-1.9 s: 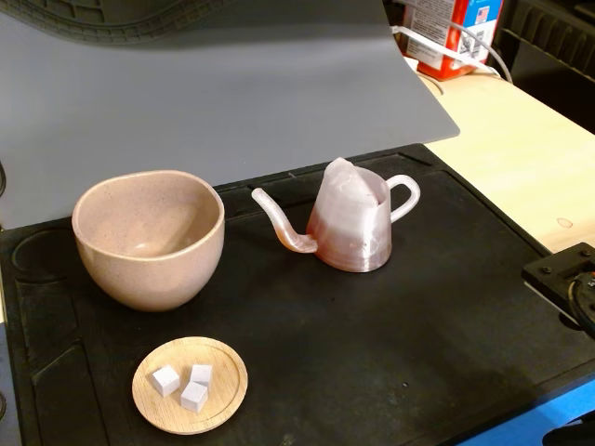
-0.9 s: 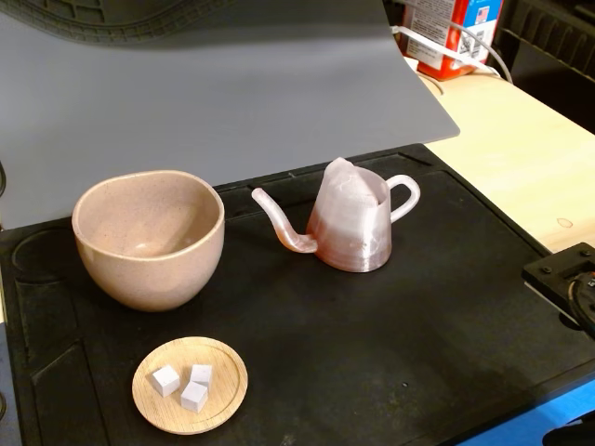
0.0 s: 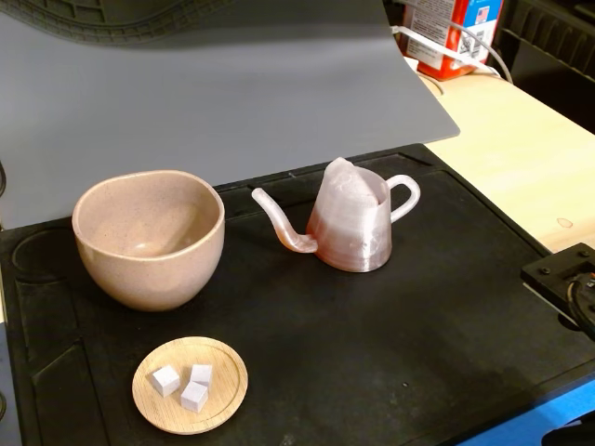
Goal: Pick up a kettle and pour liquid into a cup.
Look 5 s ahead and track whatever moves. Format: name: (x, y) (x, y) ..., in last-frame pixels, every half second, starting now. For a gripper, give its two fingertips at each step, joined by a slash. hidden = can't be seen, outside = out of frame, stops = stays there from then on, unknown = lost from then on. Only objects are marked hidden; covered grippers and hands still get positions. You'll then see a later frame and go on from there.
gripper: outside (472, 302)/(473, 301) (477, 244)/(478, 243) (432, 182)/(446, 174) (406, 182)/(433, 167) (400, 186)/(428, 170) (388, 180)/(414, 162) (395, 181)/(421, 165) (392, 170)/(418, 154) (390, 171)/(416, 155) (400, 170)/(402, 169)

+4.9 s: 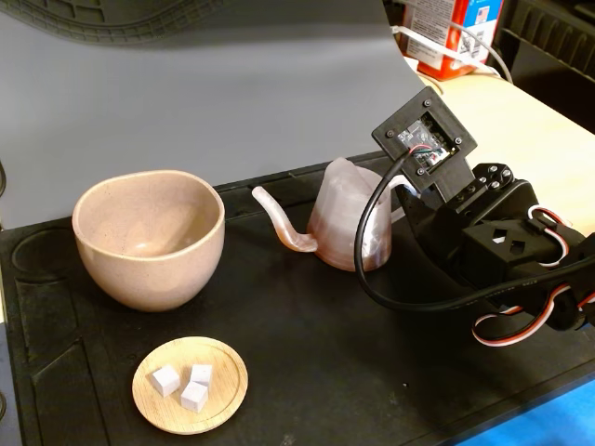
translucent pink kettle: (346, 217) (345, 185) (345, 152) (330, 154) (327, 148) (297, 143) (291, 141) (293, 139) (290, 125) (338, 177) (334, 219)
gripper: (400, 170)/(402, 169) (403, 164)/(406, 163) (405, 92)/(408, 91) (382, 105)/(384, 103) (375, 61)/(378, 58) (314, 54)/(316, 51) (325, 54)/(327, 51) (326, 55)/(327, 51) (341, 48)/(344, 45) (410, 122)/(413, 120) (386, 174)/(388, 173)

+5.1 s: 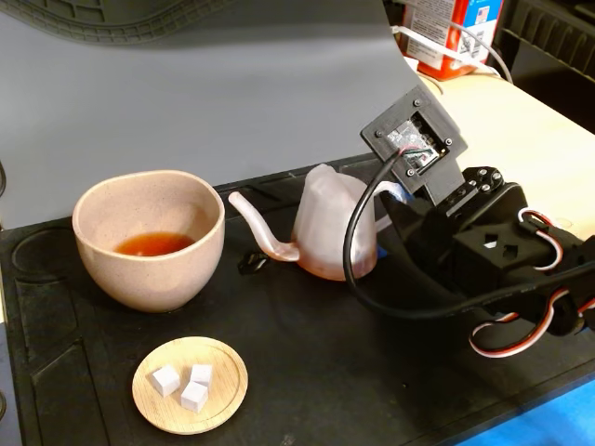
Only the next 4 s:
translucent pink kettle: (330, 226) (345, 218) (357, 212) (354, 212) stops
gripper: (382, 177)/(384, 175) (409, 159)/(411, 158) (407, 160)/(410, 159) (406, 159)/(409, 157) (395, 173)/(425, 152) (434, 139)/(455, 128) (563, 78)/(564, 78) outside outside

